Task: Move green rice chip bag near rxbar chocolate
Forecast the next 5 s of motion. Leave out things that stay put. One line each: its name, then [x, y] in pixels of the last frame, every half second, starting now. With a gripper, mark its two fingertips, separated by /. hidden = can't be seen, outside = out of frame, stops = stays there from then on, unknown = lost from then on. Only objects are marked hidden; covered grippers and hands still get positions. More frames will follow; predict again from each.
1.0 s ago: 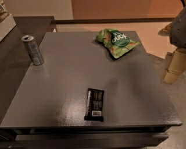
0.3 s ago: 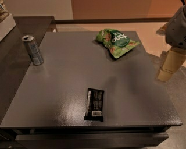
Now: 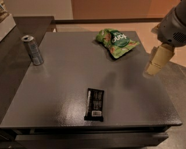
green rice chip bag: [117, 42] [117, 42] [117, 42] [117, 42] [117, 42] [117, 42] [116, 42] [116, 40] [115, 39] [114, 39] [112, 41]
robot gripper with tan fingers: [148, 76]/[153, 31] [136, 67]/[147, 31] [126, 60]/[140, 32] [119, 55]/[132, 32] [113, 50]/[124, 32] [111, 48]/[120, 33] [111, 46]/[118, 34] [112, 45]/[116, 37] [112, 44]/[115, 40] [113, 44]/[114, 40] [113, 45]/[114, 42]

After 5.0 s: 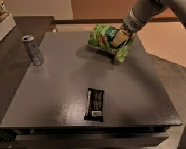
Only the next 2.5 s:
green rice chip bag: [112, 41] [109, 49] [104, 58] [101, 67] [100, 75] [102, 78]
robot gripper with tan fingers: [113, 45]/[114, 42] [112, 53]/[113, 48] [109, 61]/[109, 56] [106, 70]/[106, 64] [105, 78]/[105, 72] [104, 79]/[105, 73]

